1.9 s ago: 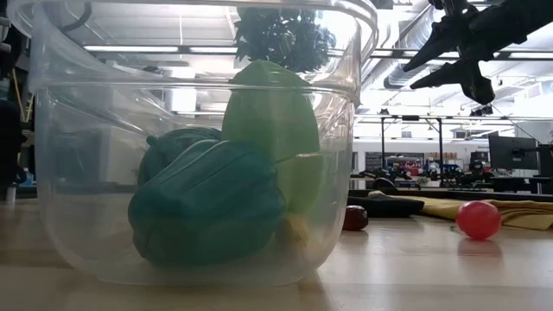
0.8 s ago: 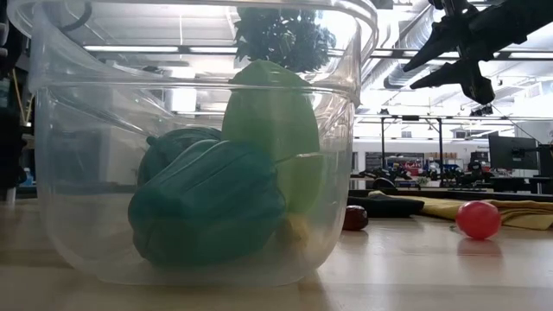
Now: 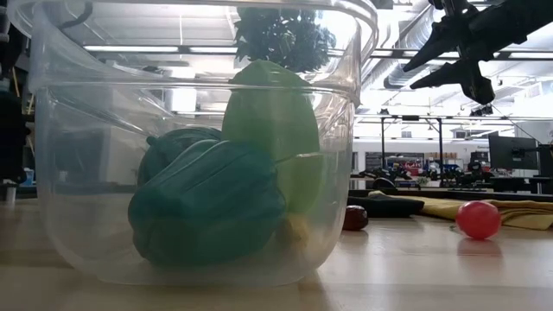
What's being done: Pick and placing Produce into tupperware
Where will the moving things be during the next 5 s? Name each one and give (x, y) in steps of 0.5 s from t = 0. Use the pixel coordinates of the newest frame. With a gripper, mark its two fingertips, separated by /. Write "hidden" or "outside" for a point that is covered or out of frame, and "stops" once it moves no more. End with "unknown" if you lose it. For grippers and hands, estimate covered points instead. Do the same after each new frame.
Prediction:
robot's left gripper: outside outside outside outside outside outside outside (26, 56)/outside (77, 34)/(54, 25) outside outside
robot's right gripper: (403, 72)/(409, 86) (403, 72)/(409, 86) (403, 72)/(409, 86) (403, 72)/(409, 86) (403, 72)/(409, 86) (403, 72)/(409, 86) (403, 71)/(409, 86) (402, 69)/(408, 83) (398, 58)/(403, 74) (396, 49)/(400, 66) (391, 31)/(394, 49)

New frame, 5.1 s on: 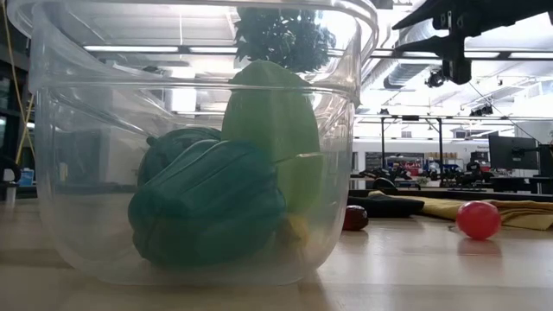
robot's left gripper: outside outside outside (234, 57)/(226, 41) (232, 92)/(223, 78) (245, 90)/(231, 64) (233, 45)/(228, 38) (213, 36)/(213, 36) outside (61, 32)/(61, 32) (48, 37)/(48, 37)
robot's right gripper: (392, 30)/(394, 48) (395, 16)/(395, 36) (402, 4)/(400, 26) outside/(414, 12) outside/(414, 15) outside/(414, 17) outside/(414, 21) outside/(414, 23) (414, 1)/(411, 25) (410, 5)/(407, 28) outside/(430, 6)

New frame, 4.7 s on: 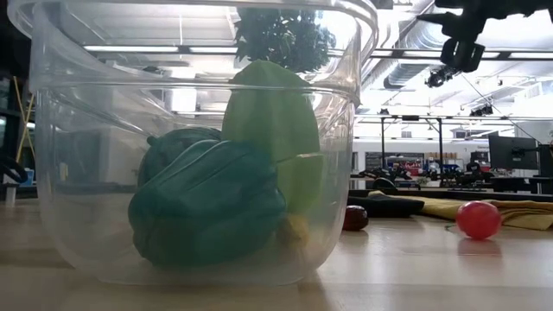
robot's left gripper: (28, 54)/(28, 54) (81, 13)/(81, 13) outside outside outside outside outside outside outside outside outside
robot's right gripper: outside/(418, 16) outside/(430, 6) outside/(431, 6) outside/(418, 17) (403, 1)/(402, 23) (401, 2)/(401, 24) (397, 9)/(398, 30) (395, 12)/(397, 32) stops

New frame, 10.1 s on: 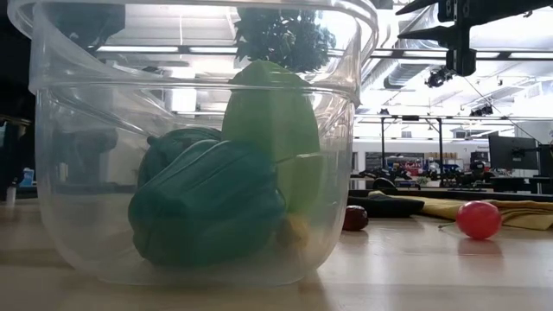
pinkish peach: hidden hidden hidden hidden (18, 86) hidden hidden hidden hidden hidden (224, 52)
robot's left gripper: outside outside outside outside (54, 57)/(10, 38) outside outside outside outside outside (229, 23)/outside
robot's right gripper: (395, 16)/(397, 35) (395, 16)/(397, 35) (395, 16)/(397, 35) (395, 16)/(396, 35) (396, 14)/(397, 34) (397, 11)/(398, 31) (400, 4)/(400, 26) outside outside outside outside

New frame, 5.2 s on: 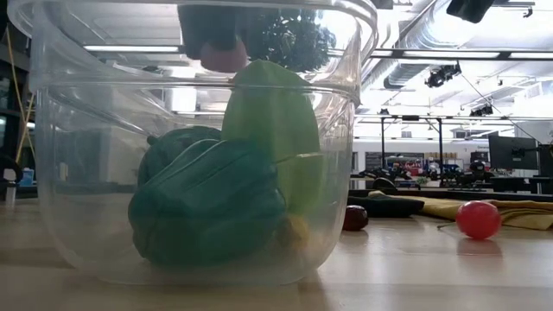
pinkish peach: (224, 52) (233, 87) (231, 93) hidden hidden hidden hidden hidden hidden hidden hidden
robot's left gripper: (227, 46)/(227, 23) (235, 75)/(236, 58) (231, 75)/(232, 51) (231, 35)/(230, 4) outside outside outside outside outside outside outside
robot's right gripper: outside outside outside outside outside outside outside outside (421, 28)/(421, 28) (508, 9)/(508, 9) (506, 15)/(494, 44)

